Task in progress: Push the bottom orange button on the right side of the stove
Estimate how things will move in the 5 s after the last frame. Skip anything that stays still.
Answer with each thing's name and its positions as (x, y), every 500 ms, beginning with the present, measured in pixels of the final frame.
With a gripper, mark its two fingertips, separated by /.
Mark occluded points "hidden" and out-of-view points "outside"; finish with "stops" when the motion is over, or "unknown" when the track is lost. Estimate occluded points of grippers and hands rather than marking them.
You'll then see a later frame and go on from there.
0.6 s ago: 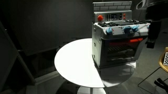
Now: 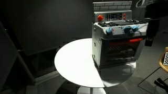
black robot gripper: (148, 46)/(146, 42) (144, 33)/(146, 28) (141, 20)/(147, 15) (137, 7)/(147, 3) (135, 10)/(145, 6) (134, 11)/(144, 7) (133, 11)/(143, 7) (132, 13)/(142, 9) (131, 16)/(140, 13) (129, 18)/(138, 15) (127, 19)/(137, 15)

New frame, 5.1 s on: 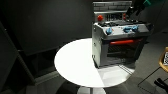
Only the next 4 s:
black robot gripper: (127, 19)/(136, 15) (126, 19)/(135, 16) (125, 19)/(135, 16) (125, 19)/(134, 16) (125, 19)/(134, 16) (127, 18)/(137, 16) (135, 16)/(146, 15) (148, 12)/(159, 11) (161, 7)/(167, 6)

